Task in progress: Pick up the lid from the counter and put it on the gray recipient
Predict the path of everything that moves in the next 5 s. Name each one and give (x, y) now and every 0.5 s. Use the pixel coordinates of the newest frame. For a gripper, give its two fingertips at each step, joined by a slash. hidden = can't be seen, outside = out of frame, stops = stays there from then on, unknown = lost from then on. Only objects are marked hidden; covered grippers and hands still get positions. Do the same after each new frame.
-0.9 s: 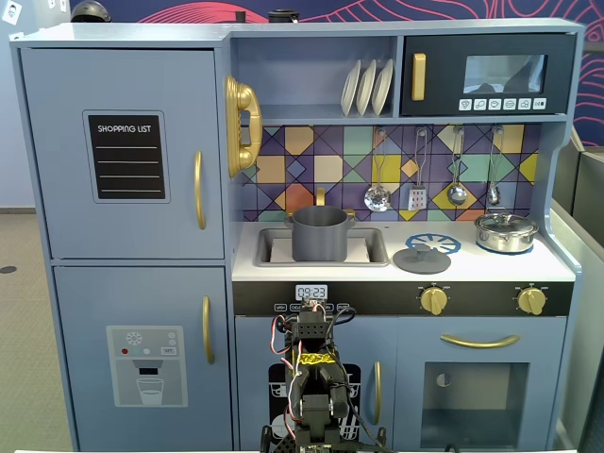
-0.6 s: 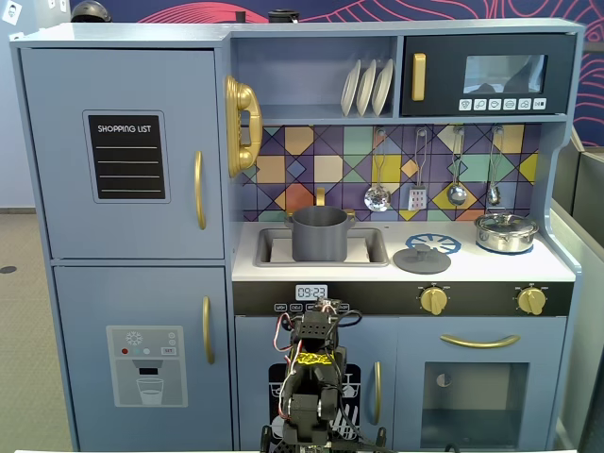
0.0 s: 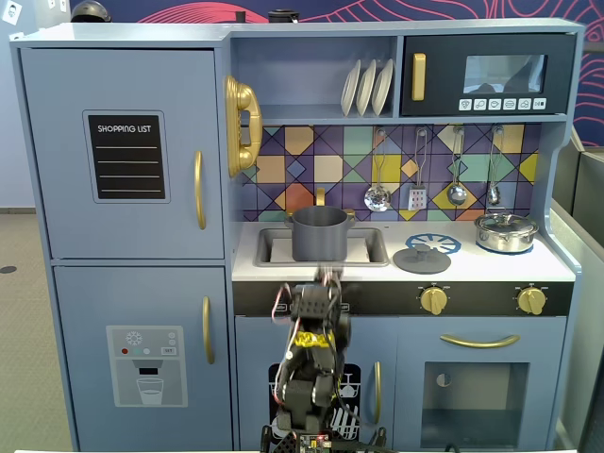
gray pot lid: (422, 260) (422, 260) (422, 260) (422, 260) (423, 260) (424, 260) (420, 248) (389, 197) (328, 196) (319, 208) (320, 212)
black robot gripper: (326, 304)/(335, 304) (355, 245)/(378, 249) (389, 253)/(411, 255) (402, 253)/(423, 255) (410, 252)/(430, 253) (418, 250)/(434, 252) (416, 238)/(425, 240) (386, 190)/(394, 192) (325, 188)/(333, 188) (314, 198)/(323, 198) (312, 203)/(328, 203)

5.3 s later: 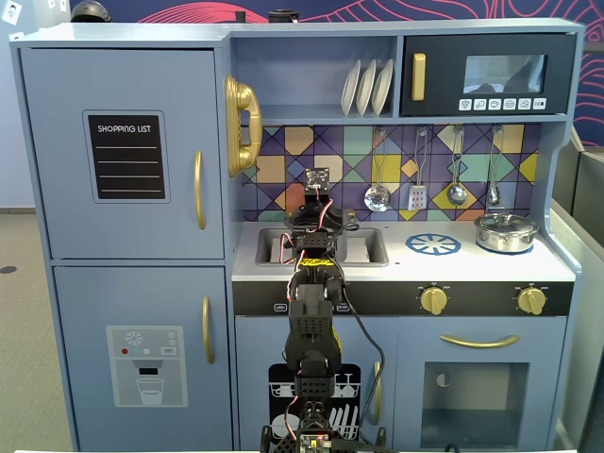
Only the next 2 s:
black robot gripper: (311, 206)/(331, 207) (309, 226)/(327, 226) (306, 245)/(322, 245) (311, 296)/(322, 296) (314, 327)/(322, 327)

